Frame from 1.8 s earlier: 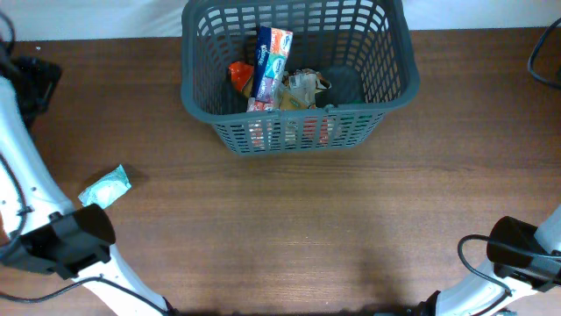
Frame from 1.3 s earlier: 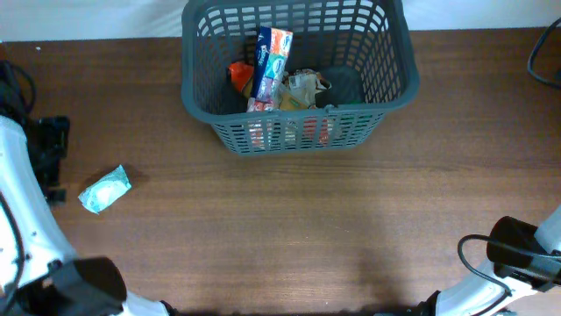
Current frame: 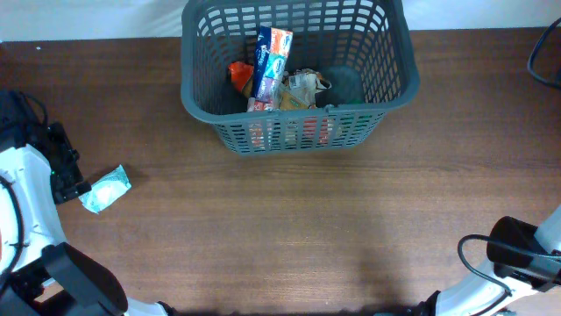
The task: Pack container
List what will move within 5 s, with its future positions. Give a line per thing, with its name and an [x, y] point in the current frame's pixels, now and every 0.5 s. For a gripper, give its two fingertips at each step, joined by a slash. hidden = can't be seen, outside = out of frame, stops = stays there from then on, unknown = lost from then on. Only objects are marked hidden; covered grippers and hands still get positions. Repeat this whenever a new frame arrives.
light teal packet: [105, 189] [105, 189] [105, 189] [105, 189] [105, 189] [105, 189] [105, 185] [98, 169] [89, 146] hidden [254, 15]
robot's left gripper: [81, 191]/[63, 149] [89, 207]/[74, 170] [96, 205]/[82, 170] [107, 197]/[91, 165] [113, 205]/[99, 174] [114, 207]/[101, 176] [108, 193]/[106, 187] [108, 185]/[108, 184] [75, 52]/[76, 50] outside outside

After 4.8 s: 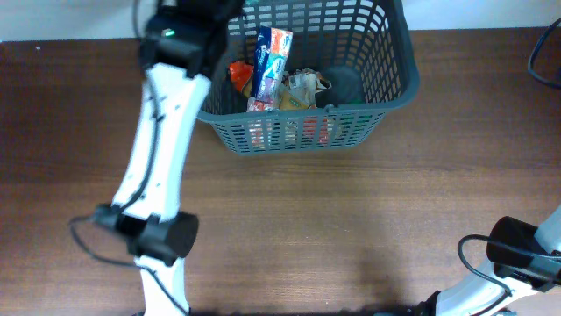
light teal packet: [248, 2] [263, 35] [279, 69] [291, 96] stops
robot's left gripper: outside [274, 20]/[286, 15] [258, 40]/[290, 32] [192, 4]/outside [110, 38]/[179, 28] [68, 98]/[146, 88] [83, 203]/[150, 190] [104, 250]/[161, 229] [106, 241]/[162, 220] [135, 191]/[191, 190] [141, 213]/[192, 212]

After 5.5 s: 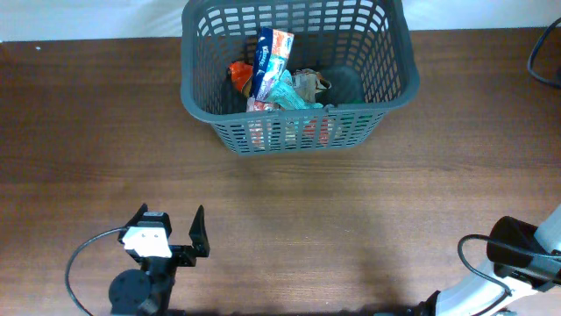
robot's right gripper: outside outside outside outside outside outside outside outside outside outside [472, 105]/[534, 115]

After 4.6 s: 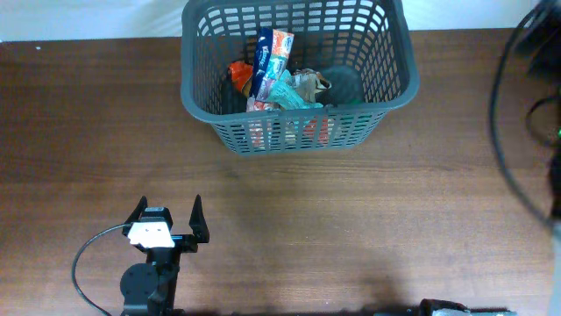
robot's right gripper: [532, 14]/outside [469, 113]/[530, 122] [442, 152]/[497, 153] [425, 167]/[475, 168] [420, 177]/[469, 177] [415, 179]/[461, 179] [405, 188]/[450, 187] stops

